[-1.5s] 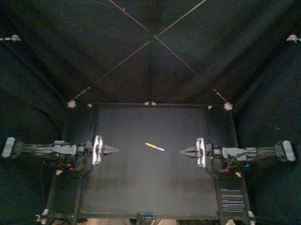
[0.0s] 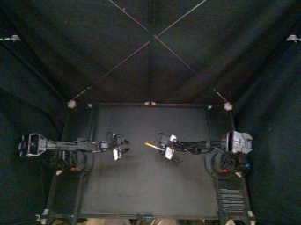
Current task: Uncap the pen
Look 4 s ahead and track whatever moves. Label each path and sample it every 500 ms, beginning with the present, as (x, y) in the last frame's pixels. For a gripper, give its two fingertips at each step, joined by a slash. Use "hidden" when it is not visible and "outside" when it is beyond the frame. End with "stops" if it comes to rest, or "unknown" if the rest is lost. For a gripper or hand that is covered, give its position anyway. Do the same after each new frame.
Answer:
white pen body: (157, 147) (156, 146) (155, 146) (147, 148) (145, 148) (143, 148) (142, 149) (143, 149) (148, 148)
orange pen cap: (149, 145) (149, 145) (147, 144) (138, 147) (135, 147) (133, 148) (132, 148) (130, 149) (125, 148)
robot's left gripper: (132, 142)/(132, 151) (132, 142)/(132, 151) (133, 141)/(133, 150) (133, 143)/(133, 153) (133, 144)/(133, 154) (133, 144)/(133, 153) (133, 146)/(133, 151) (129, 146)/(130, 150) (123, 146)/(123, 150)
robot's right gripper: (162, 154)/(165, 145) (163, 155)/(165, 147) (161, 152)/(162, 150) (153, 152)/(153, 150) (151, 153)/(151, 150) (149, 153)/(149, 150) (148, 153)/(148, 150) (151, 153)/(151, 150) (156, 153)/(156, 150)

